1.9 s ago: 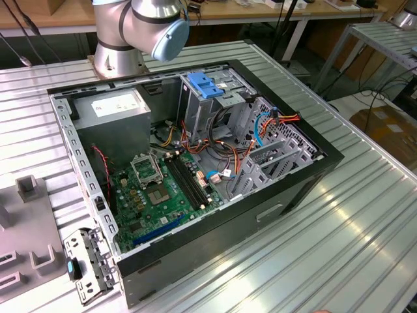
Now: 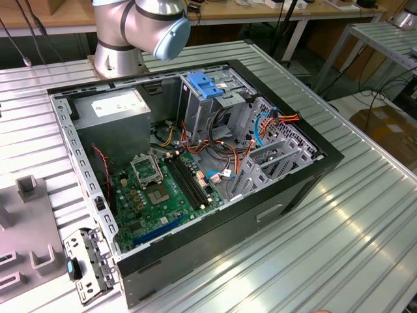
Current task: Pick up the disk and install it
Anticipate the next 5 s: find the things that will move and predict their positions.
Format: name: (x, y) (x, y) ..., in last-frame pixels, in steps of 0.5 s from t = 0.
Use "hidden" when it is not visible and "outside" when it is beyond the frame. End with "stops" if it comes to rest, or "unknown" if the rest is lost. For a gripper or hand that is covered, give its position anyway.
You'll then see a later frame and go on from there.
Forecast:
hard disk in blue caddy: hidden hidden hidden (3, 82) (5, 76) (8, 68) (11, 63) (16, 63) (22, 64) (29, 66) (35, 67)

